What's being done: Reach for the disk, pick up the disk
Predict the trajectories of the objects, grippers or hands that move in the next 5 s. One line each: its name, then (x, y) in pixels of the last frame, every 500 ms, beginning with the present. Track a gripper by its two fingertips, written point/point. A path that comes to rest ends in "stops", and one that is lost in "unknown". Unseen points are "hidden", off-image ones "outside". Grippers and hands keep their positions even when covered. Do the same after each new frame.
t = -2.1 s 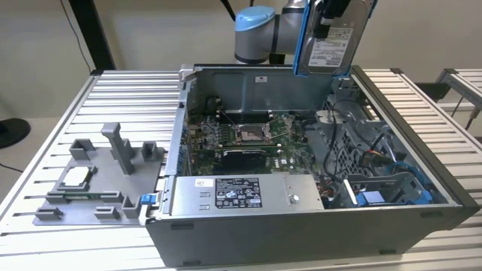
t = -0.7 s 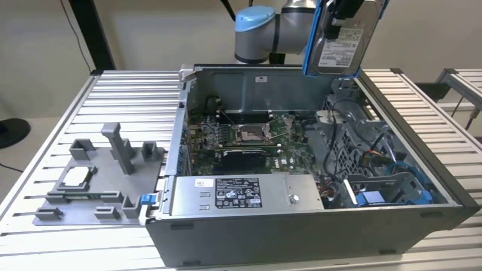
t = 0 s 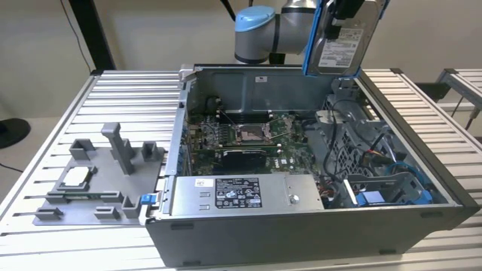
hard disk in blue caddy: (346, 32) (347, 33) (348, 35) (350, 37) (351, 39) (353, 41) (354, 44) (356, 47) (358, 50) (360, 54) (363, 58)
black robot gripper: (331, 38)/(329, 33) (332, 39)/(330, 34) (334, 41)/(331, 36) (335, 42)/(332, 37) (336, 44)/(333, 39) (338, 47)/(335, 41) (340, 49)/(337, 43) (342, 52)/(339, 46) (344, 55)/(341, 49) (347, 59)/(344, 53) (350, 64)/(346, 57)

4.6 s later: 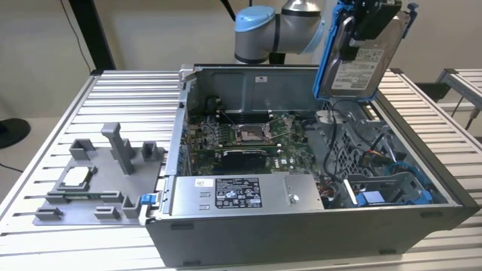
hard disk in blue caddy: (361, 55) (364, 59) (367, 64) (371, 70) (376, 76) (380, 82) (386, 90) (392, 98) (398, 106) (403, 114) (408, 123)
black robot gripper: (347, 60)/(344, 53) (350, 64)/(347, 58) (354, 70)/(350, 63) (358, 76)/(354, 69) (362, 82)/(358, 75) (367, 89)/(362, 82) (373, 98)/(368, 90) (379, 107)/(374, 99) (385, 116)/(380, 107) (390, 125)/(385, 115) (396, 133)/(390, 123)

